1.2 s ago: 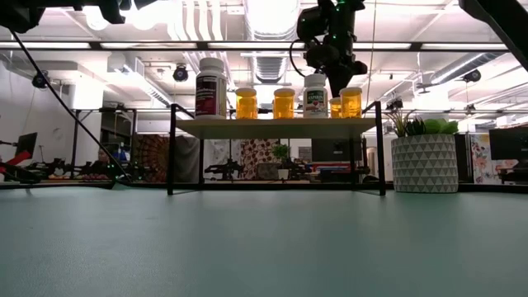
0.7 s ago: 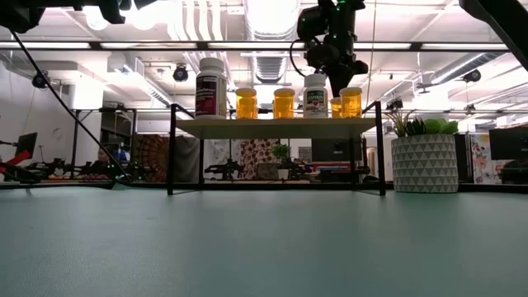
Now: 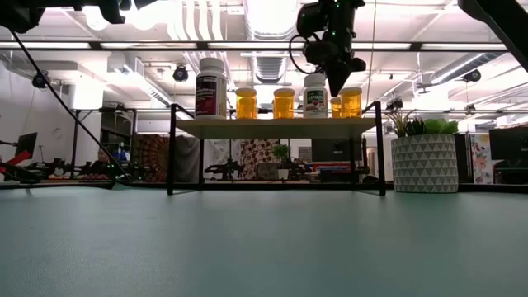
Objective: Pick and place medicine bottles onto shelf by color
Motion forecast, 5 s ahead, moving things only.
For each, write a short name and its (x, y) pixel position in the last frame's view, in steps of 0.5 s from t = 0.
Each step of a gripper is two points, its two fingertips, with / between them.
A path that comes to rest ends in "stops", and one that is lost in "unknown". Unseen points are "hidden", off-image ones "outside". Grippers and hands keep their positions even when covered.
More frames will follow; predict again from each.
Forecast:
robot's left gripper: outside outside outside outside outside outside outside (154, 23)/(154, 23) (141, 37)/(141, 37) (128, 34)/(128, 34) (128, 36)/(128, 36)
robot's right gripper: (333, 97)/(333, 97) (322, 98)/(322, 98) (325, 104)/(325, 104) (327, 104)/(327, 104) (307, 62)/(307, 62) outside outside (390, 3)/(390, 3) (419, 21)/(419, 21) outside (414, 28)/(414, 28)

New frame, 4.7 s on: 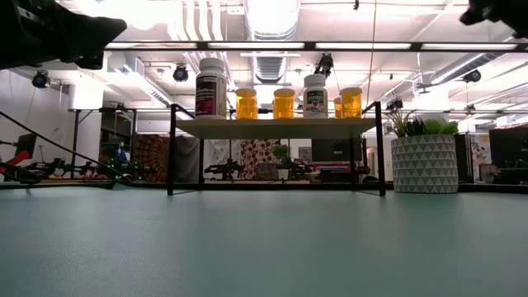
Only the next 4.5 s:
robot's left gripper: (127, 32)/(127, 32) (129, 40)/(129, 40) (132, 49)/(131, 49) (133, 59)/(133, 59) (135, 69)/(135, 69) (136, 82)/(136, 82) (136, 102)/(136, 102) (132, 133)/(132, 133) (124, 167)/(124, 167) (114, 193)/(114, 193)
robot's right gripper: outside (406, 62)/(406, 62) (407, 92)/(407, 92) (405, 92)/(405, 92) (409, 95)/(409, 95) stops

